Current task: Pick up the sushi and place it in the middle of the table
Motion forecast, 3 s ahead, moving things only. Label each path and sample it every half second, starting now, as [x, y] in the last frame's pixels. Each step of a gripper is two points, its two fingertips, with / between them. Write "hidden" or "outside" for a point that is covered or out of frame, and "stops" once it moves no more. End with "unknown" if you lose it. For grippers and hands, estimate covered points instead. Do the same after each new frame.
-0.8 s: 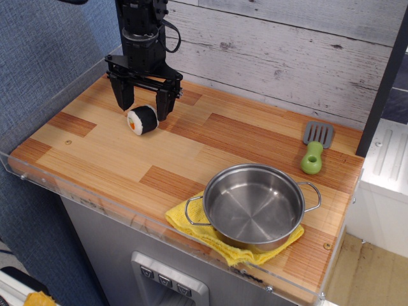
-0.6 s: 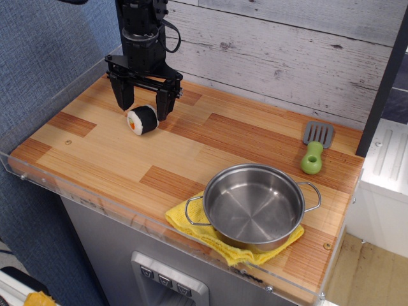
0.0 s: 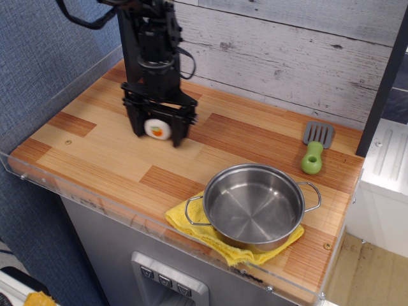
sushi roll: [159, 125] [169, 127] [167, 127] stops
steel pot: [253, 208] [253, 208] [253, 208] [270, 216] [273, 217] stops
yellow cloth: [234, 226] [234, 226] [234, 226] [248, 233] stops
black robot gripper: [139, 136]/[177, 146] [147, 133]/[186, 144] [149, 147]/[187, 161] [174, 171]/[211, 192] [165, 152]/[204, 170] [158, 127]/[200, 140] [158, 111]/[201, 120]

